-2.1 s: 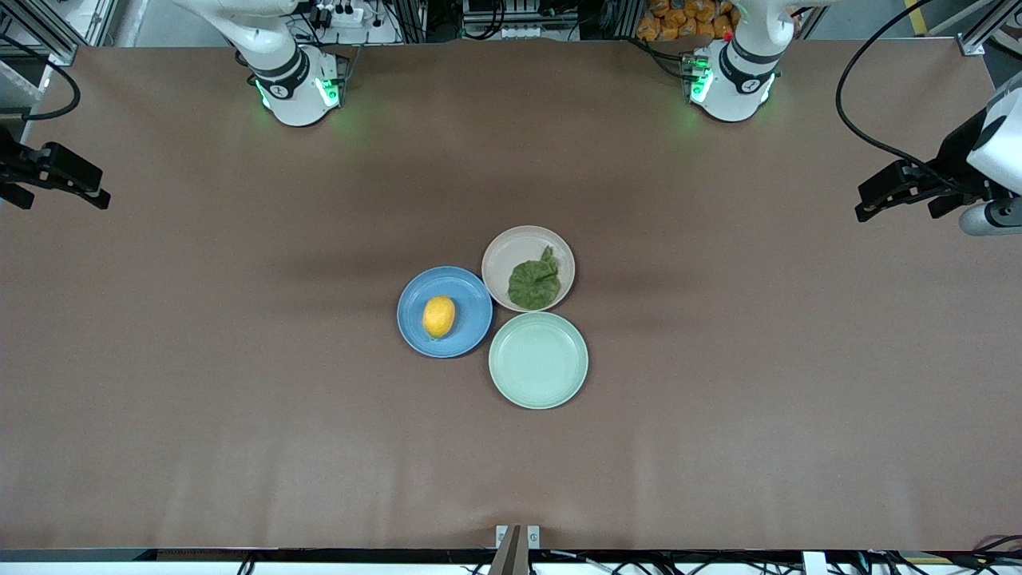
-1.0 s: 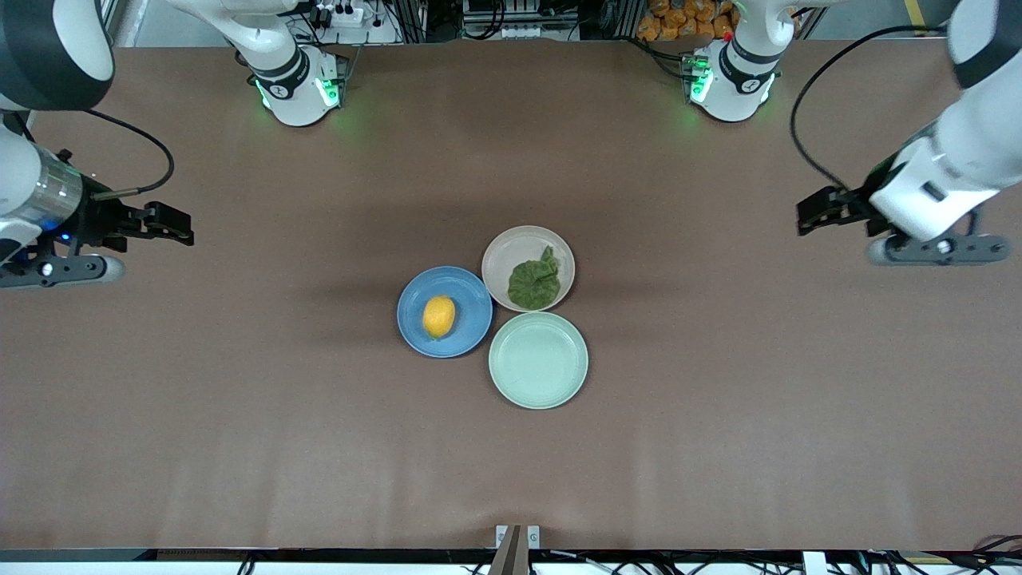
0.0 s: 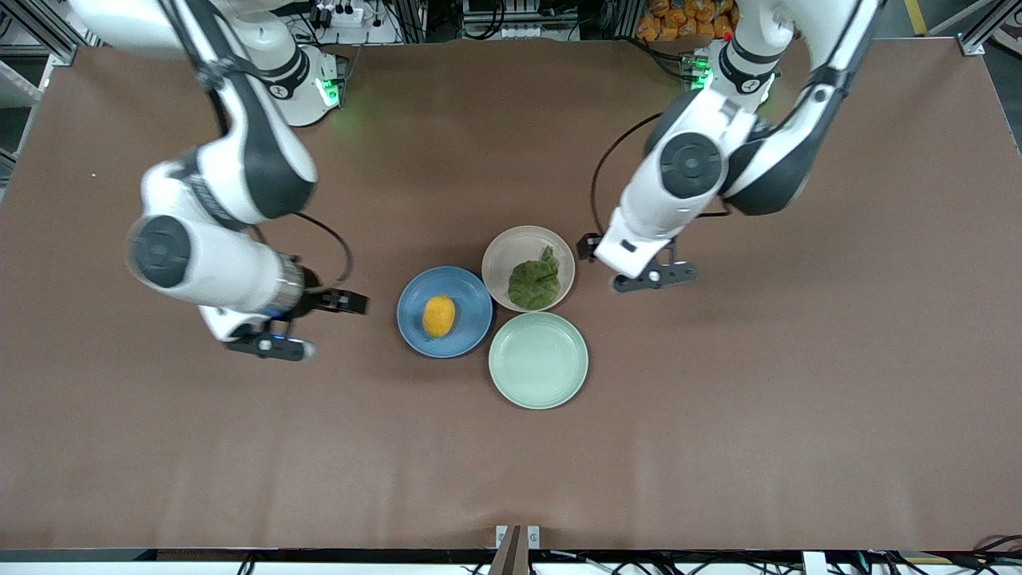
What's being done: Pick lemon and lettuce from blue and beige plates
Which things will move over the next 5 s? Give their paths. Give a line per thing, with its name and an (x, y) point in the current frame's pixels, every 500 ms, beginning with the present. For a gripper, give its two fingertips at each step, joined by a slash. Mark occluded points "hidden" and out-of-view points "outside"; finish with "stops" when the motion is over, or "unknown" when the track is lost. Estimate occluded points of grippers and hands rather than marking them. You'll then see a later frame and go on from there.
yellow lemon: (439, 316) (439, 316) (439, 316) (439, 316) (434, 319) (375, 316) (283, 308) (204, 301) (229, 303) (244, 303) (248, 303)
green lettuce leaf: (535, 281) (535, 281) (535, 281) (535, 281) (534, 280) (554, 290) (587, 307) (627, 327) (714, 362) stops
robot's left gripper: (589, 258)/(637, 250) (535, 265)/(577, 253) (513, 269)/(551, 256) (519, 276)/(555, 264) (527, 275)/(548, 268) (535, 277)/(537, 276) (542, 280)/(544, 279) (627, 316)/(629, 315) (719, 349)/(721, 349) (717, 353)/(719, 352) (718, 367)/(751, 361)
robot's right gripper: (317, 301)/(364, 308) (415, 299)/(457, 311) (411, 304)/(452, 315) (419, 310)/(457, 321) (428, 313)/(454, 320) (361, 311)/(390, 321) (230, 301)/(262, 306) (189, 300)/(219, 300) (216, 303)/(243, 301) (227, 300)/(257, 298) (202, 304)/(244, 300)

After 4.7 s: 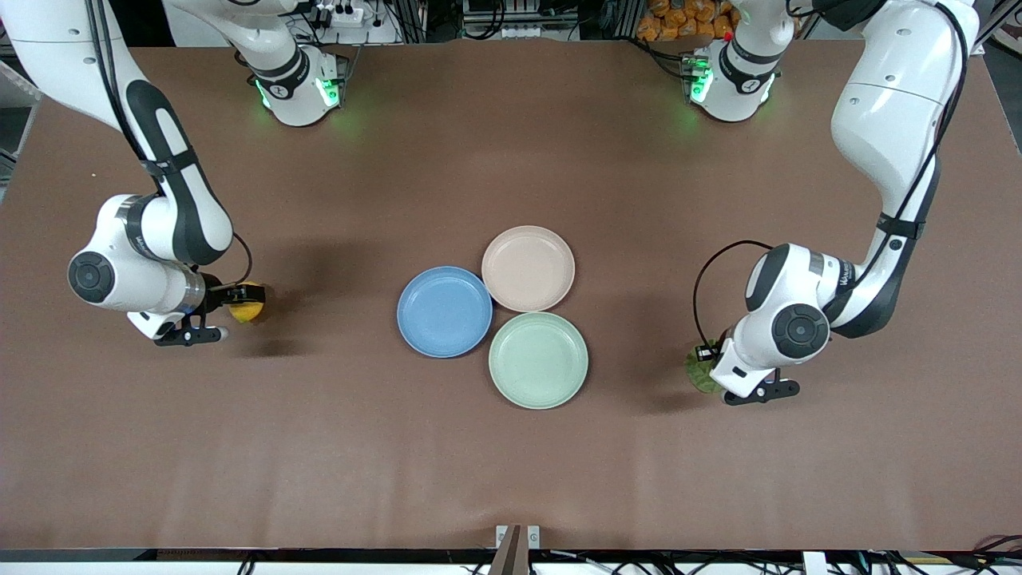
robot's left gripper: (714, 354)/(724, 352) (733, 371)/(779, 362) (770, 332)/(828, 320) (810, 298)/(872, 285) (834, 271)/(898, 259) (846, 260)/(910, 251) (848, 243)/(912, 234) (850, 234)/(915, 224) (851, 232)/(916, 223) (843, 228)/(908, 219) (840, 225)/(905, 217)
robot's right gripper: (222, 301)/(259, 298) (167, 315)/(214, 309) (63, 306)/(128, 297) (25, 253)/(99, 244) (61, 232)/(131, 230) (65, 231)/(134, 233) (64, 228)/(133, 230) (68, 223)/(136, 225) stops

